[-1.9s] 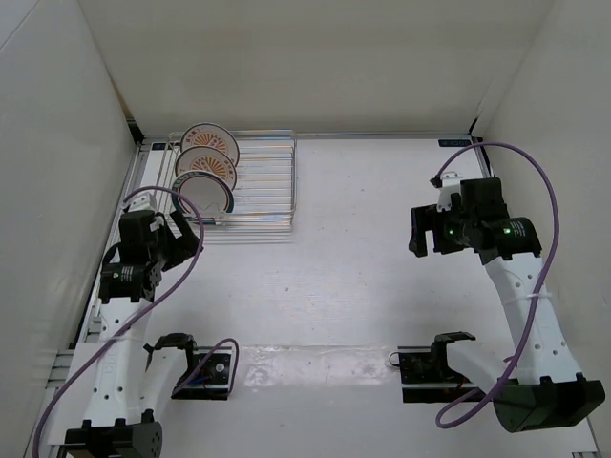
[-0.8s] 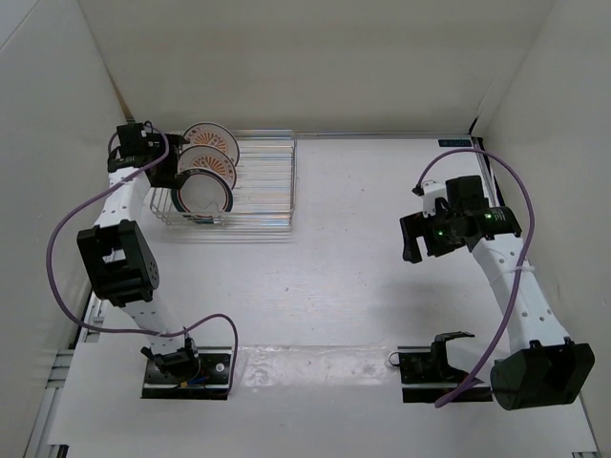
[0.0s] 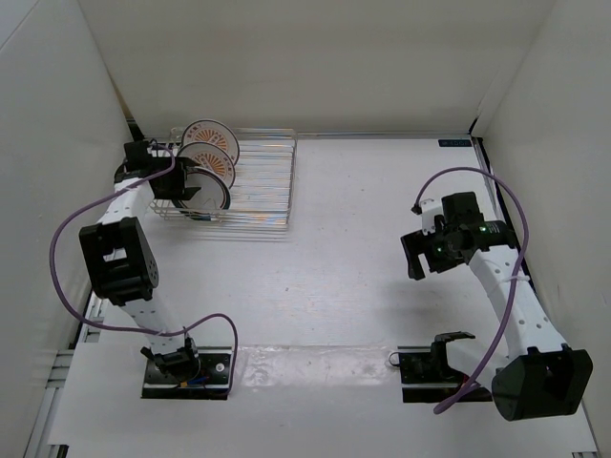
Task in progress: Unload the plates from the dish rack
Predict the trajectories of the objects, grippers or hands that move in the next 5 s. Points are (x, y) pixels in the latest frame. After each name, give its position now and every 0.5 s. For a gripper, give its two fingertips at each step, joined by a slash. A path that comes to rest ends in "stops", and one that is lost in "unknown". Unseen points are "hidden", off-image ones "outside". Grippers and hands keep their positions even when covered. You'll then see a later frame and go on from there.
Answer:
green-rimmed white plate: (200, 193) (200, 193) (200, 193) (200, 193) (200, 193) (194, 186) (178, 165) (160, 212) (168, 282) (176, 309) (185, 300)
robot's left gripper: (198, 188)/(197, 166) (194, 170)/(194, 166) (189, 176)/(187, 161) (187, 169)/(186, 159) (191, 174)/(190, 166) (190, 175)/(189, 170) (177, 150)/(177, 149) (166, 204)/(166, 203) (182, 273)/(182, 272) (193, 287)/(193, 286) (195, 273)/(200, 268)
robot's right gripper: (410, 274)/(439, 263) (413, 276)/(442, 265) (414, 282)/(443, 270) (417, 287)/(446, 275) (417, 288)/(446, 275) (415, 287)/(443, 274) (416, 289)/(446, 276) (428, 293)/(458, 278) (433, 294)/(463, 279) (435, 300)/(465, 284) (435, 302)/(464, 285)

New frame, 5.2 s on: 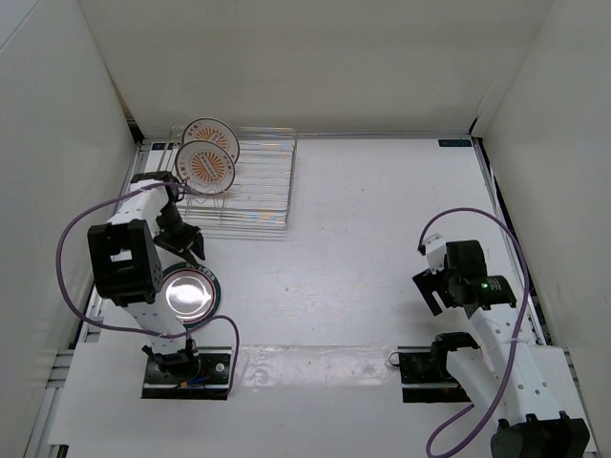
robot's left gripper: (197, 267)/(202, 261) (194, 261)/(199, 255) (194, 303)/(194, 303) (192, 295)/(192, 295) (180, 181)/(187, 160) (195, 168)/(198, 147) (198, 163)/(198, 144) (196, 144)/(193, 125) (201, 132)/(198, 117) (198, 134)/(193, 118) (194, 140)/(190, 123)
robot's right gripper: (435, 302)/(464, 285) (434, 302)/(463, 285) (433, 302)/(462, 285) (428, 288)/(458, 274) (423, 289)/(453, 277) stops

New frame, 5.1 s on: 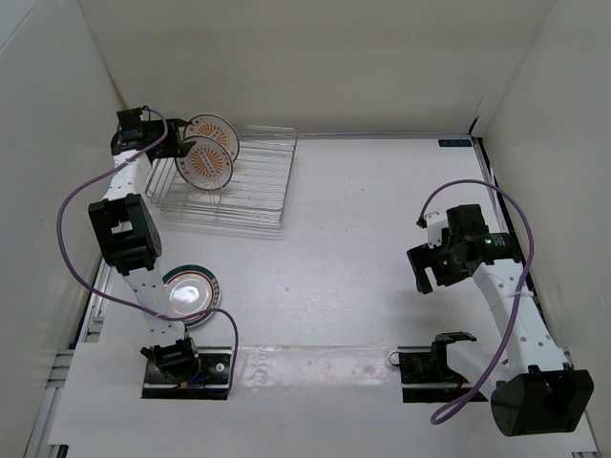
orange sunburst plate: (204, 163) (205, 160) (206, 155) (207, 150) (217, 144) (252, 184) (277, 221) (290, 225) (295, 234) (296, 251) (298, 266)
orange sunburst plate: (211, 140) (213, 136) (216, 131) (217, 127) stops
wire dish rack: (223, 175) (226, 170) (229, 163) (231, 158) stops
robot's left gripper: (195, 142)/(191, 124) (204, 149)/(200, 132) (200, 144)/(199, 143) (197, 151)/(196, 150) (197, 132)/(197, 131) (262, 198)/(262, 197) (283, 205)/(283, 205) (293, 202)/(294, 201) (290, 211)/(297, 196) (225, 222)/(241, 195) (216, 243)/(232, 213)
robot's right gripper: (419, 288)/(449, 277) (422, 290)/(451, 278) (421, 290)/(451, 278) (421, 290)/(450, 278) (419, 287)/(450, 276) (380, 221)/(397, 208) (328, 235)/(337, 215) (304, 241)/(316, 222) (305, 226)/(306, 225) (321, 261)/(321, 261) (317, 269)/(330, 262)

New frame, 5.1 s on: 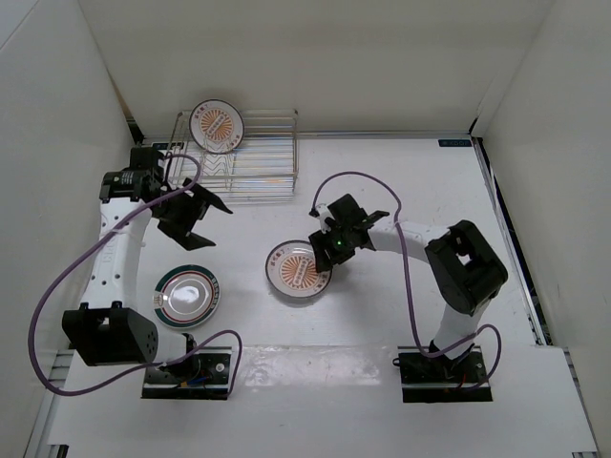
orange sunburst plate: (217, 126) (217, 126) (217, 126) (218, 125) (218, 125) (218, 125) (218, 125) (215, 126) (212, 129) (221, 143) (222, 144)
wire dish rack: (232, 156) (232, 156) (232, 155) (232, 155) (232, 155) (232, 155) (232, 155) (231, 156) (230, 159) (236, 176) (237, 177)
robot's left gripper: (215, 242)/(231, 213) (207, 222)/(220, 191) (206, 166)/(209, 135) (211, 166)/(213, 136) (209, 173)/(211, 143) (215, 189)/(217, 161) (217, 189)/(220, 168) (219, 185)/(219, 182) (218, 194)/(219, 191) (220, 213)/(221, 210) (217, 216)/(223, 189)
robot's right gripper: (318, 270)/(331, 262) (314, 224)/(335, 210) (346, 263)/(363, 241) (364, 267)/(383, 247) (369, 270)/(388, 252) (375, 269)/(396, 252) (379, 272)/(400, 255) (380, 274)/(401, 257) (381, 278)/(402, 261) (380, 278)/(401, 263) (375, 261)/(396, 245)

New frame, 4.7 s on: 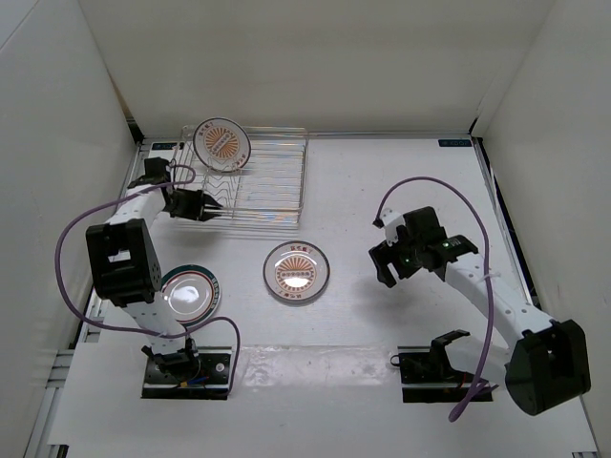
orange sunburst plate: (222, 144) (222, 144) (222, 144) (223, 144) (223, 145) (223, 145) (223, 145) (222, 145) (222, 145) (228, 142) (231, 130)
robot's left gripper: (220, 215)/(222, 207) (211, 210)/(218, 182) (174, 138)/(192, 118) (190, 130)/(214, 124) (192, 127)/(214, 125) (203, 131)/(205, 131) (196, 137)/(212, 137) (188, 138)/(208, 135) (190, 136)/(209, 132) (200, 137)/(204, 136) (205, 130)/(207, 129)
robot's right gripper: (379, 278)/(401, 262) (375, 263)/(397, 246) (378, 272)/(399, 255) (377, 264)/(398, 246) (379, 261)/(399, 243) (380, 260)/(401, 242) (382, 263)/(403, 245) stops

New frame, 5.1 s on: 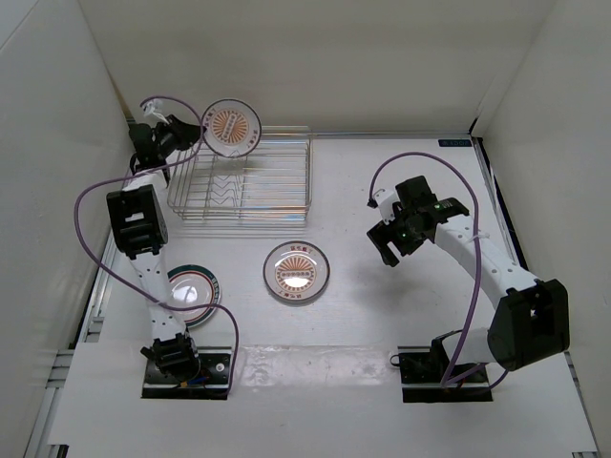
orange sunburst plate: (231, 128) (216, 116) (235, 122) (299, 172) (312, 187) (312, 189) (325, 193) (338, 226) (317, 258) (309, 266) (306, 270)
robot's left gripper: (202, 128)/(204, 127) (185, 112)/(185, 111) (199, 114)/(199, 114) (271, 164)/(271, 164) (290, 176)/(290, 175) (277, 173)/(277, 172) (298, 169)/(299, 168) (277, 205)/(290, 191) (221, 248)/(247, 239) (211, 277)/(239, 265) (205, 277)/(234, 268)
robot's right gripper: (385, 261)/(407, 243) (381, 258)/(404, 240) (347, 181)/(370, 177) (336, 159)/(354, 171) (336, 195)/(343, 203) (350, 169)/(360, 181) (340, 194)/(346, 201) (348, 229)/(350, 231) (325, 261)/(327, 261) (314, 269)/(325, 269) (334, 265)/(356, 258)

